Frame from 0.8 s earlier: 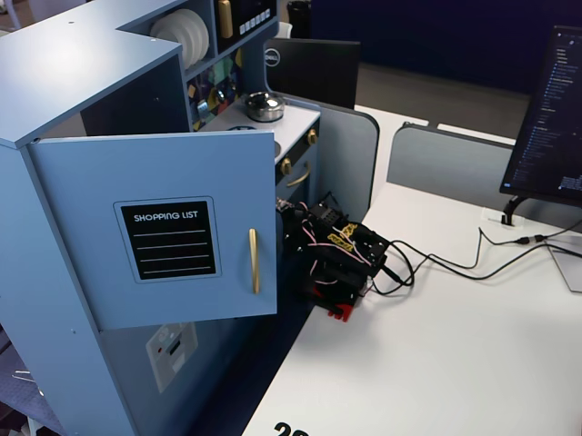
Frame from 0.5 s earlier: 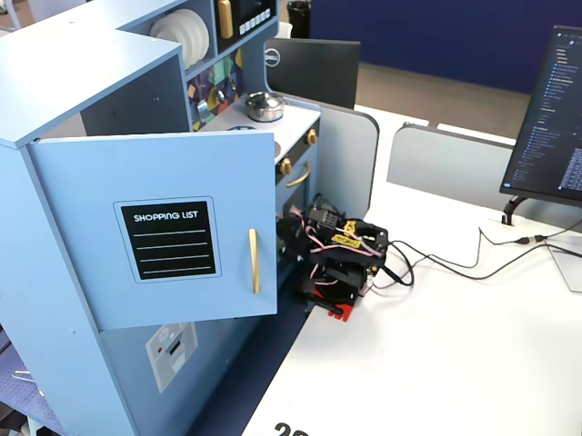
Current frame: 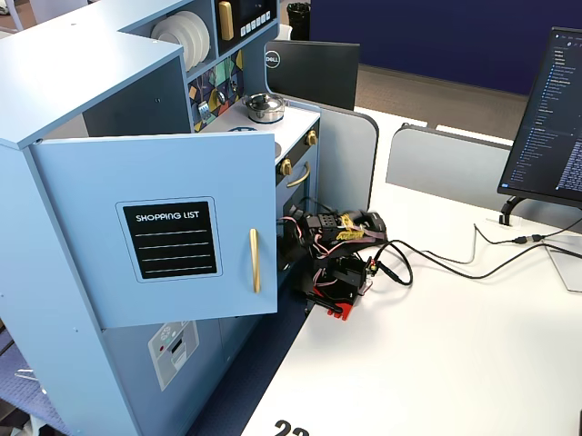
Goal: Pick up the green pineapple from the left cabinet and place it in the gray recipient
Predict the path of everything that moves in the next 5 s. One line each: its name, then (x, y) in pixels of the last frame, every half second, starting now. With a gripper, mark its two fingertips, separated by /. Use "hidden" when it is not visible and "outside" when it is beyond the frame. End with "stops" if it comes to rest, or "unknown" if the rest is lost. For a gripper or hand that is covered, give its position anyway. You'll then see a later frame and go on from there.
black robot gripper: (246, 260)/(246, 270) (231, 246)/(231, 261) (216, 231)/(216, 252) (203, 220)/(204, 244) (201, 221)/(202, 240) (216, 199)/(215, 214) (241, 149)/(234, 163) (229, 132)/(221, 144) (221, 139)/(207, 157) (246, 174)/(234, 193) (260, 254)/(256, 260)

